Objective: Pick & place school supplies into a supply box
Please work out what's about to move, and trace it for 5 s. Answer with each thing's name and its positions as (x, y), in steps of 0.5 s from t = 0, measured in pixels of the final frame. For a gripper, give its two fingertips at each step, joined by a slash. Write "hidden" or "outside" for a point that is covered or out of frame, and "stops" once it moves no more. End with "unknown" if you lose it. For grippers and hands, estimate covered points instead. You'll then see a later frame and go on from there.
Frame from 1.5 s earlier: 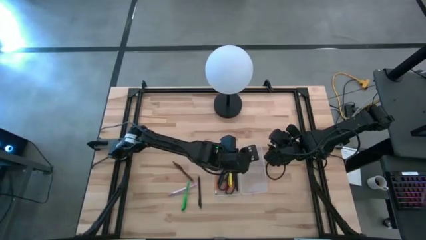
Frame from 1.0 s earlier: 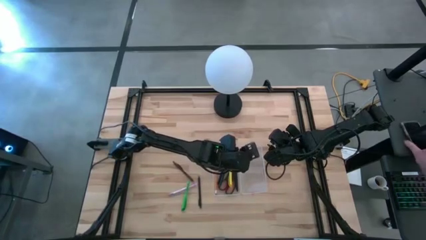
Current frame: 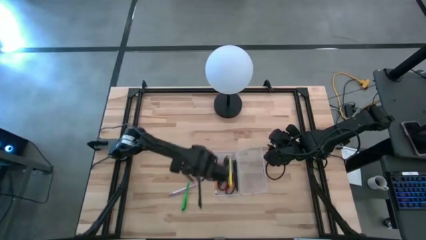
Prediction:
dark red pen: (183, 171) (184, 172) (185, 172) (185, 172) (183, 172) (188, 170) (217, 163) (222, 169) stops
robot's left gripper: (191, 168)/(197, 169) (178, 168)/(184, 167) (189, 169)/(193, 174) (182, 168)/(187, 167) (178, 170)/(183, 168) (181, 167)/(182, 167) (216, 153)/(217, 153) (228, 166)/(229, 166) (220, 168)/(225, 169) (197, 186)/(203, 189) (183, 199)/(190, 201)

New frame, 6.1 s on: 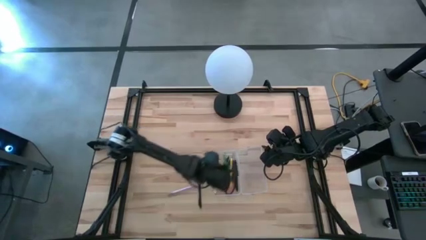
light purple pen: (182, 190) (182, 190) (182, 190) hidden hidden hidden hidden (216, 169) (215, 171) stops
robot's left gripper: (226, 174)/(227, 174) (224, 170)/(227, 170) (212, 186)/(219, 189) (191, 186)/(193, 193) (186, 183)/(188, 189) (187, 189)/(187, 190) (210, 172)/(211, 172) (226, 166)/(228, 165) (211, 169)/(217, 170) (195, 196)/(200, 195) (199, 192)/(205, 192)

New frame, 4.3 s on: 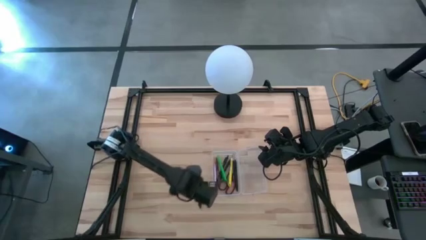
black pen: (200, 192) (200, 192) (200, 192) (199, 188) (209, 177) (224, 169) (221, 173) hidden (220, 174) stops
robot's left gripper: (197, 189)/(203, 189) (192, 194)/(198, 194) (199, 191)/(204, 191) (196, 191)/(197, 191) (210, 175)/(210, 175) (225, 167)/(227, 167) (222, 175)/(224, 175) (224, 177)/(228, 178) (201, 174)/(206, 175) (201, 169)/(206, 171) (201, 169)/(204, 170)
robot's right gripper: (259, 147)/(264, 142) (259, 147)/(264, 142) (259, 147)/(263, 142) (259, 147)/(263, 142) (259, 147)/(263, 142) (258, 147)/(262, 142) (258, 147)/(262, 142) (258, 147)/(262, 142) (252, 149)/(257, 144) (246, 154)/(249, 150) (261, 157)/(265, 152)

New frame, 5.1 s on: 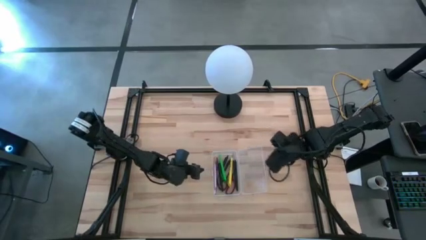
dark red pen: (222, 171) (222, 171) (224, 171) (228, 170) hidden hidden (238, 165) stops
green pen: (222, 169) (222, 169) (225, 168) (230, 167) (233, 168) (237, 165) (239, 163) stops
light purple pen: (215, 173) (215, 173) (218, 172) (224, 172) (227, 173) (230, 170) (232, 168) stops
black pen: (220, 174) (220, 174) (222, 173) (227, 173) (230, 174) (234, 172) (236, 169) stops
robot's left gripper: (200, 169)/(203, 169) (198, 172)/(201, 173) (205, 175)/(209, 176) (221, 172)/(225, 173) (220, 169)/(224, 170) (220, 174)/(223, 175) (210, 168)/(213, 172) (204, 154)/(204, 160) (185, 143)/(184, 148) (181, 146)/(180, 151) (184, 150)/(183, 154)
robot's right gripper: (269, 157)/(274, 152) (270, 169)/(275, 166) (259, 171)/(262, 169) (246, 167)/(249, 164) (237, 179)/(240, 176) (237, 176)/(240, 173) (250, 162)/(250, 156) (284, 149)/(281, 143) (278, 150)/(276, 145) (268, 144)/(269, 139) (272, 138)/(271, 134)

